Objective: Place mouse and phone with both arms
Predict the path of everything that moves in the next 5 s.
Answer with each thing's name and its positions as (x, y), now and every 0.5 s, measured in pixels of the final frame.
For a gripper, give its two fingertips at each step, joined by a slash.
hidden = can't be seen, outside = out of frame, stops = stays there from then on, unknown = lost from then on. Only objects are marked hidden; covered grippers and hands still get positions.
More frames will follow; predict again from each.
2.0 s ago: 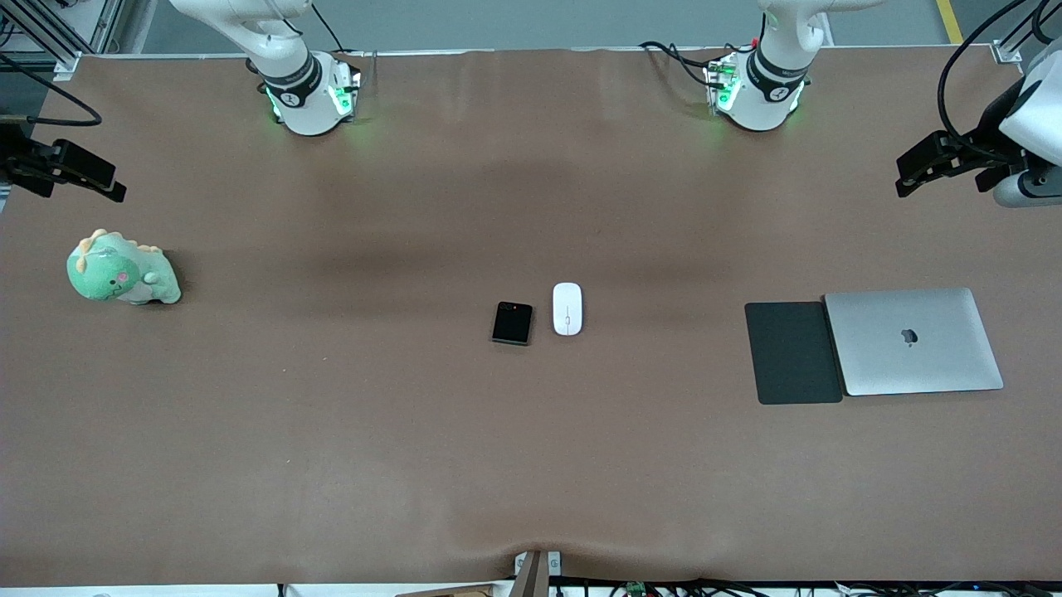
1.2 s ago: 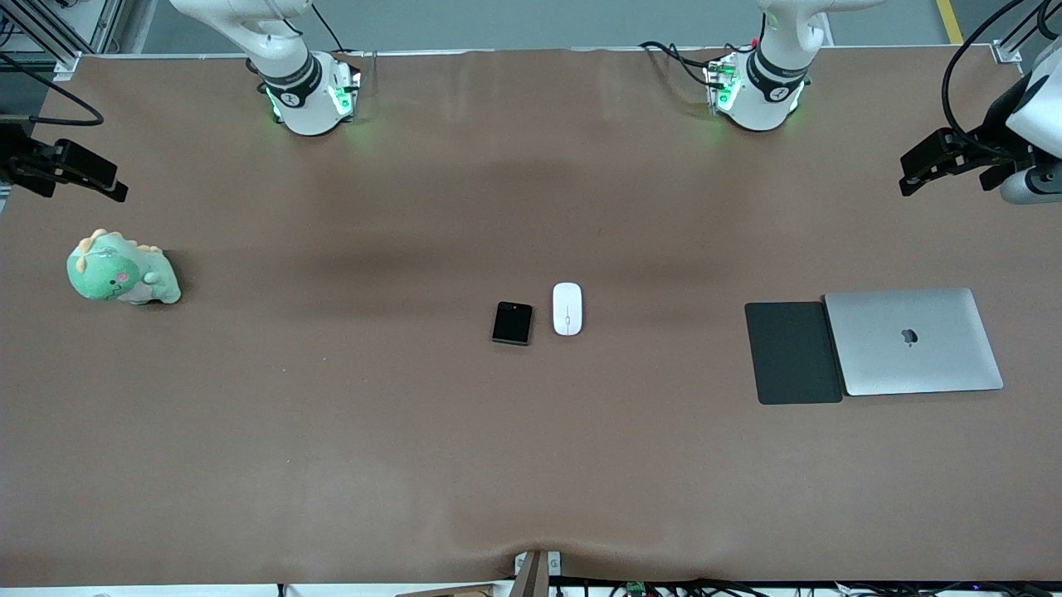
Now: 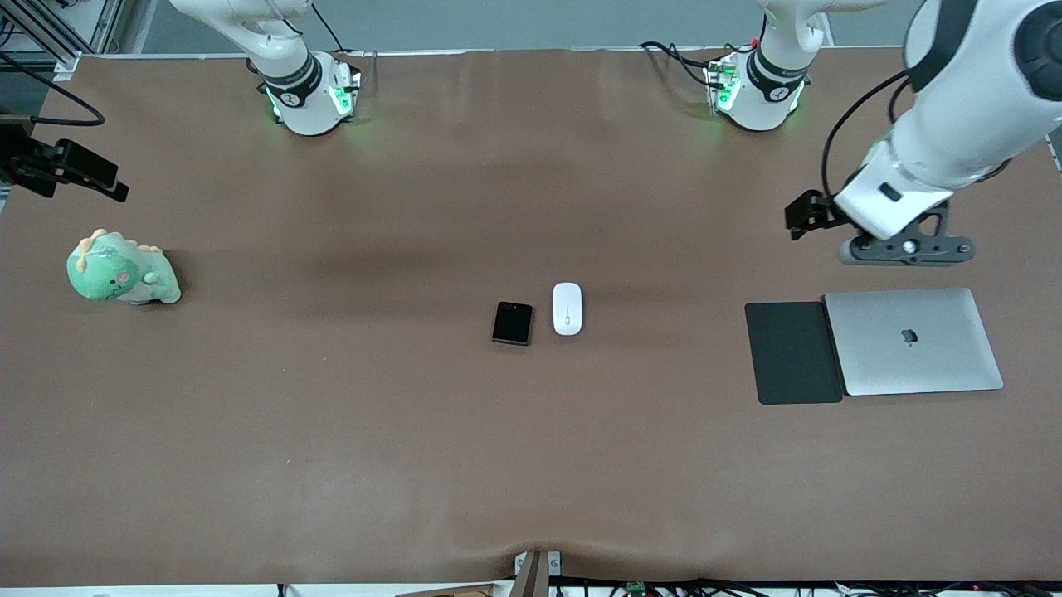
white computer mouse: (568, 308) (568, 308) (568, 308) (568, 308) hidden hidden hidden hidden hidden hidden (714, 337)
robot's left gripper: (796, 235)/(860, 236) (717, 262)/(775, 263) (650, 278)/(703, 279) (604, 293)/(653, 290) (565, 301)/(610, 298) (548, 306)/(591, 303) (547, 306)/(586, 304) (553, 310)/(579, 308) (570, 326)/(598, 323) (634, 340)/(665, 336) (705, 345)/(736, 342)
robot's right gripper: (57, 192)/(124, 196) (58, 192)/(124, 196) (57, 192)/(124, 196) (57, 192)/(124, 196) (57, 192)/(124, 196) (84, 209)/(148, 212) (215, 290)/(271, 285) (308, 314)/(357, 305) (396, 335)/(440, 325) (459, 334)/(503, 330) (467, 346)/(510, 344)

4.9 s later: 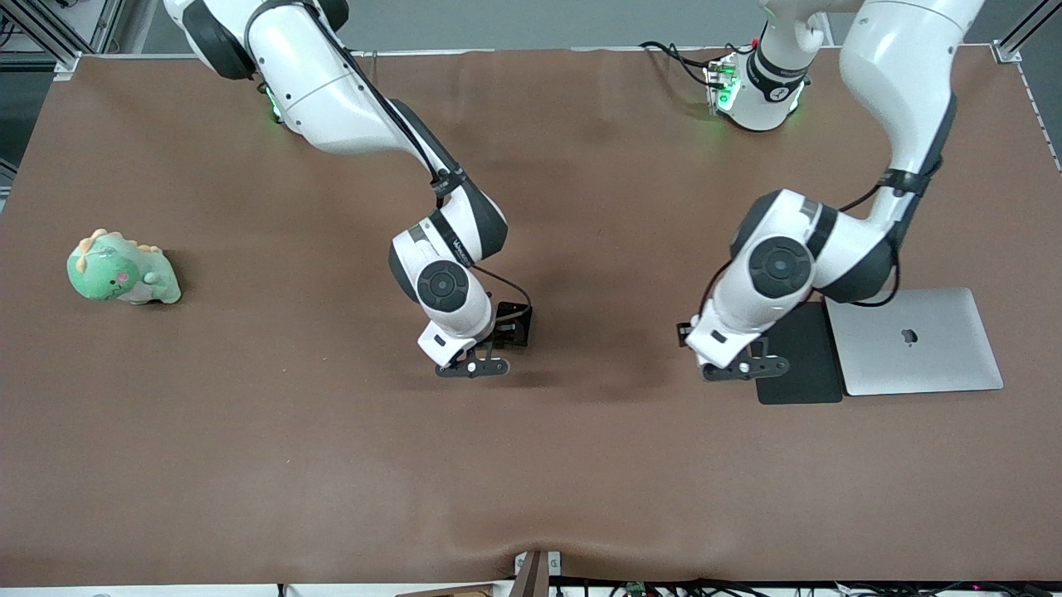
white computer mouse: (704, 337) (758, 339) (790, 342) (795, 348) (797, 354) stops
small black phone: (513, 323) (513, 323) (513, 323) (513, 323) (480, 341) (389, 357) (295, 325) (229, 299) (212, 297) (206, 306) (207, 307)
robot's left gripper: (693, 345)/(725, 342) (744, 344)/(775, 343) (778, 344)/(808, 343) (793, 347)/(822, 347) (784, 354)/(813, 356) (781, 356)/(810, 358) (782, 357)/(810, 358) (780, 356)/(808, 357) (777, 357)/(821, 359) (811, 356)/(862, 357) (862, 339)/(925, 336)
robot's right gripper: (466, 343)/(510, 341) (486, 342)/(529, 342) (493, 335)/(536, 336) (494, 331)/(536, 333) (480, 345)/(514, 350) (369, 368)/(404, 375) (275, 333)/(309, 338) (210, 307)/(242, 312) (192, 303)/(223, 308) (188, 313)/(219, 316) (163, 330)/(206, 330)

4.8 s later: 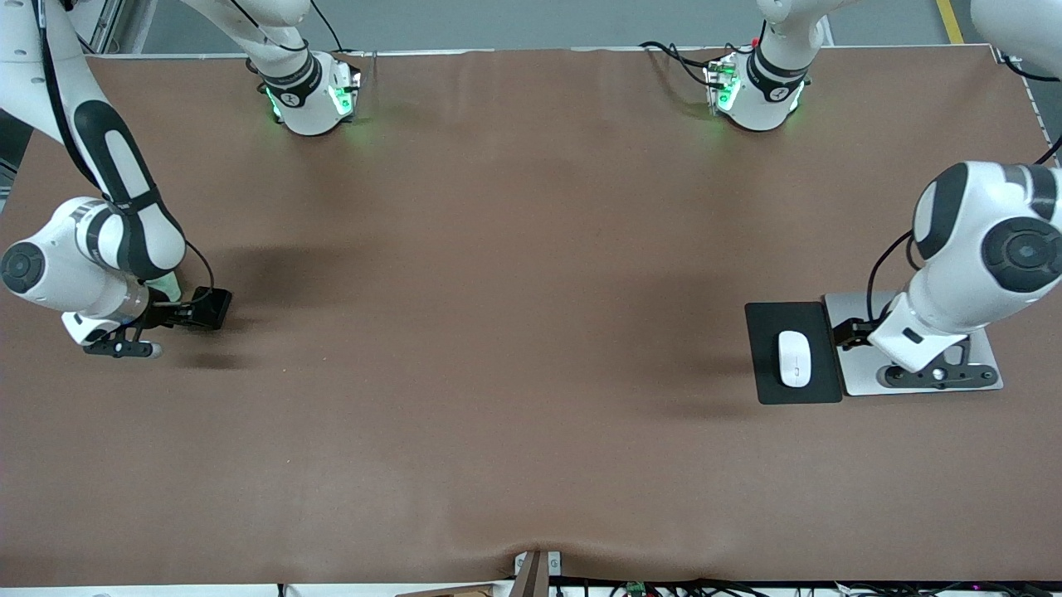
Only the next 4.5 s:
robot's left gripper: (847, 346)/(907, 344) (888, 318)/(956, 312) (909, 267)/(985, 258) (907, 242)/(984, 233) (913, 223)/(991, 216) (902, 205)/(979, 198) (891, 188)/(965, 183) (894, 180)/(967, 173) stops
robot's right gripper: (172, 323)/(212, 325) (142, 334)/(190, 333) (90, 288)/(147, 289) (76, 228)/(136, 228) (96, 199)/(158, 198) (63, 182)/(128, 183) (40, 177)/(108, 179) (52, 186)/(119, 188) stops

